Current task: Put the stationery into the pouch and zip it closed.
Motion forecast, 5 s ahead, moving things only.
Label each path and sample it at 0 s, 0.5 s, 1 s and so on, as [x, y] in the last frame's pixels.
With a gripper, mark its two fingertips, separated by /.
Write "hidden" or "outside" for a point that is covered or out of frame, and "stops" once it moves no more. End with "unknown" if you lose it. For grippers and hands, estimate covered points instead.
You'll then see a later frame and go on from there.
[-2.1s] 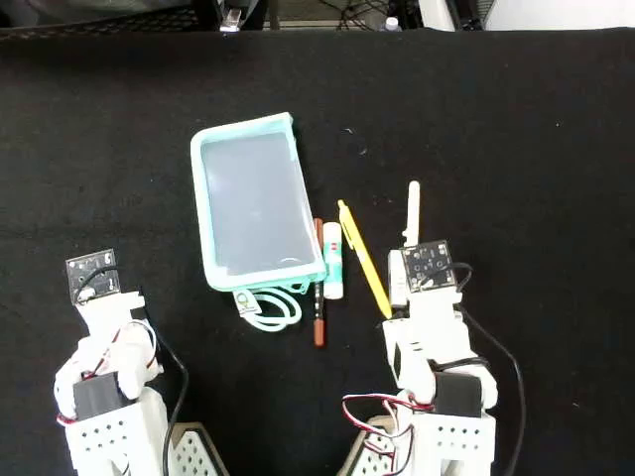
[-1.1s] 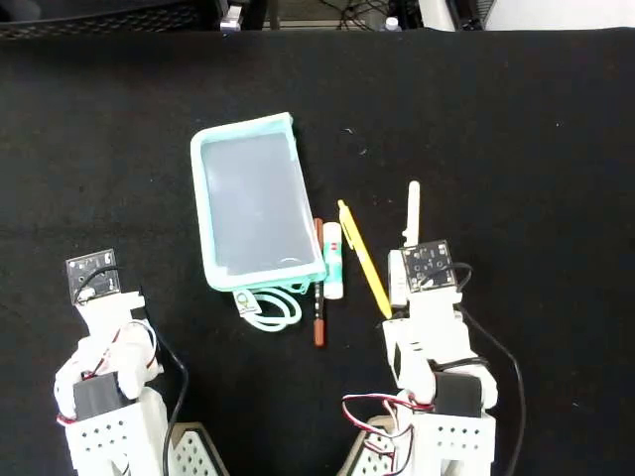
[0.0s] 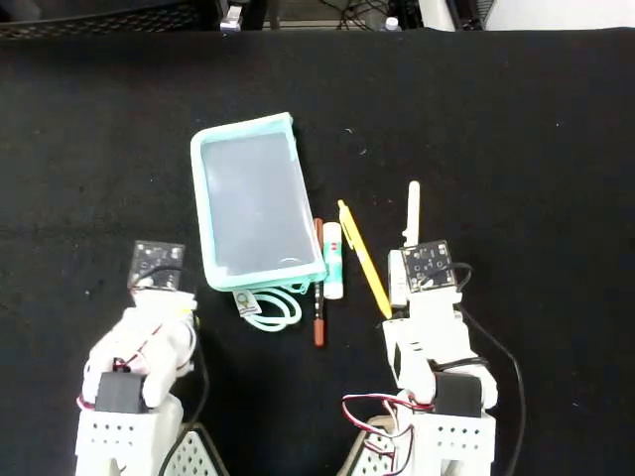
mint mesh zipper pouch: [257, 203] [257, 203] [257, 203] [257, 203] [258, 184] [259, 170] [259, 170] [252, 178] stops
red-capped marker pen: [319, 283] [319, 283] [319, 283] [319, 283] [321, 267] hidden hidden [323, 257] stops
green and white glue stick: [332, 261] [332, 261] hidden [332, 261] hidden hidden hidden [342, 249] stops
left gripper: [161, 309]/[190, 311] [155, 298]/[206, 297] [130, 291]/[186, 284] [112, 288]/[168, 277] stops
right gripper: [415, 309]/[427, 307] [388, 309]/[400, 304] [329, 294]/[346, 281] [277, 295]/[303, 271] [273, 286]/[296, 265] [277, 269]/[293, 256] [276, 266]/[290, 254] [282, 288]/[294, 277] [283, 292]/[296, 280] [278, 302]/[291, 290] [274, 313]/[287, 300]

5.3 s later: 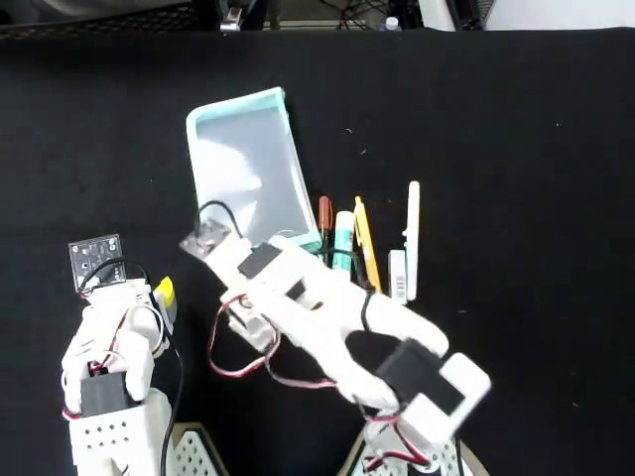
mint mesh zipper pouch: [252, 178] [252, 178] [252, 178] [252, 178] [252, 178] [252, 179] [249, 184] [247, 189] [249, 184] [252, 177] [254, 182]
left gripper: [112, 288]/[168, 277] [112, 288]/[168, 277] [112, 288]/[168, 277] [112, 288]/[168, 277] [112, 288]/[168, 277] [112, 288]/[168, 277] [112, 288]/[168, 277] [112, 288]/[168, 277] [101, 261]/[154, 250] [87, 228]/[138, 216] [78, 187]/[130, 176]
right gripper: [271, 319]/[284, 306] [286, 328]/[299, 315] [314, 325]/[326, 313] [297, 298]/[320, 278] [284, 283]/[313, 259] [279, 272]/[310, 250] [280, 284]/[302, 267] [281, 295]/[294, 283] [288, 269]/[300, 259] [297, 234]/[308, 225] [293, 197]/[304, 189]

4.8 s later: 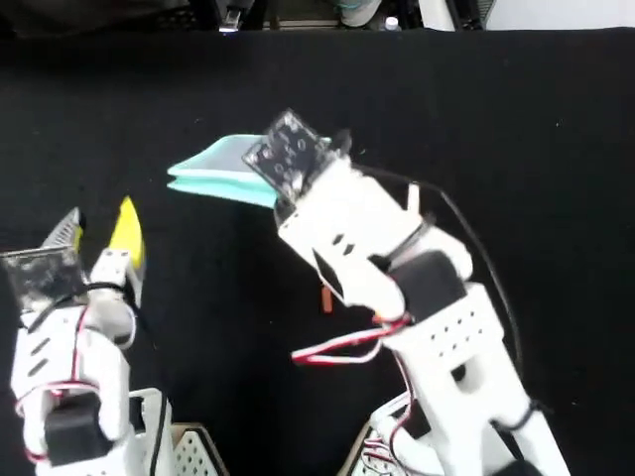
mint mesh zipper pouch: [254, 173] [254, 216] [254, 273] [258, 226] [257, 201] [251, 208] stops
left gripper: [78, 208]/[128, 196] [76, 185]/[130, 173] [71, 181]/[129, 168] [93, 181]/[153, 166] [107, 179]/[170, 166] [111, 175]/[177, 169] [116, 179]/[182, 175] [123, 189]/[186, 183] [133, 196]/[188, 191] [152, 194]/[183, 192] [166, 193]/[178, 193]
right gripper: [303, 212]/[314, 204] [280, 187]/[292, 179] [260, 171]/[272, 163] [251, 171]/[261, 163] [243, 179]/[252, 171] [238, 201]/[247, 193] [239, 211]/[248, 202] [243, 213]/[252, 204] [247, 214]/[255, 206] [244, 216]/[253, 207] [249, 216]/[258, 207]

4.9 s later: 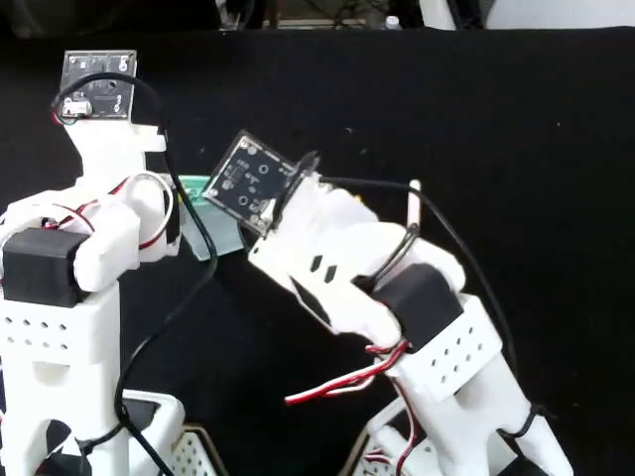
mint mesh zipper pouch: [248, 211] [243, 211] [239, 211] [221, 213] [183, 216] [156, 213] [151, 209] stops
left gripper: [167, 192]/[179, 192] [162, 193]/[174, 193] [158, 194]/[169, 194] [140, 196]/[151, 195] [102, 199]/[113, 196] [76, 195]/[86, 192] stops
right gripper: [242, 217]/[251, 208] [278, 212]/[288, 203] [313, 206]/[325, 198] [338, 204]/[356, 194] [346, 205]/[376, 194] [331, 213]/[368, 199] [314, 221]/[340, 209] [312, 224]/[324, 217] [322, 253]/[334, 246] [332, 282]/[344, 274] [331, 303]/[343, 294]

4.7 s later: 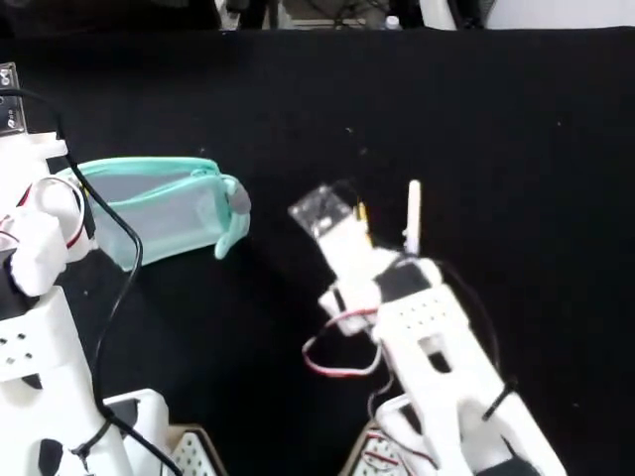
mint mesh zipper pouch: [151, 209] [151, 209] [151, 209] [151, 209] [162, 210] [192, 217] [221, 223] [228, 236] [226, 244] stops
red-capped marker pen: hidden hidden hidden hidden [331, 207] [305, 203] [287, 200] [260, 196] [235, 202] [242, 240] [243, 250]
left gripper: [76, 193]/[87, 190] [76, 193]/[87, 190] [76, 193]/[87, 190] [76, 193]/[87, 190] [89, 190]/[100, 189] [126, 183]/[138, 183] [163, 186]/[174, 188] [168, 203]/[180, 207] [163, 213]/[175, 217] stops
right gripper: [336, 294]/[348, 286] [327, 309]/[339, 300] [317, 325]/[329, 315] [308, 304]/[320, 294] [306, 227]/[324, 212] [281, 192]/[302, 170] [264, 196]/[286, 171] [237, 191]/[258, 167] [214, 193]/[234, 173] [234, 213]/[267, 179] [262, 219]/[298, 179]

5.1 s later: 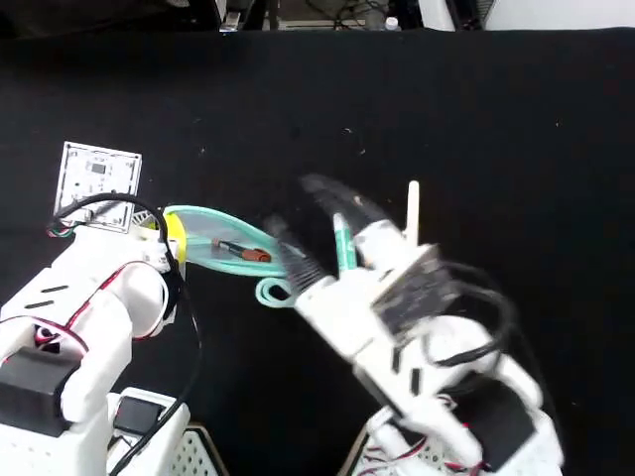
mint mesh zipper pouch: [225, 242] [222, 240] [205, 235] [188, 231] [166, 228] [157, 228] stops
red-capped marker pen: [242, 250] [240, 248] [227, 243] [214, 238] hidden hidden hidden hidden hidden hidden hidden
green and white glue stick: [345, 249] [345, 249] [345, 249] [345, 249] [345, 250] [352, 270] [348, 296] [342, 306] [342, 307] [342, 309] [345, 312]
left gripper: [163, 210]/[175, 214] [155, 208]/[167, 212] [138, 211]/[151, 214] [122, 214]/[134, 216] [100, 222]/[112, 223] [89, 226]/[101, 227] stops
right gripper: [267, 219]/[303, 178] [357, 206]/[405, 190] [345, 213]/[385, 200] [333, 220]/[364, 209] [330, 224]/[352, 216] [336, 244]/[355, 237] [331, 271]/[350, 262] [326, 281]/[345, 272] [327, 283]/[346, 273] [327, 285]/[346, 275] [321, 290]/[339, 278]

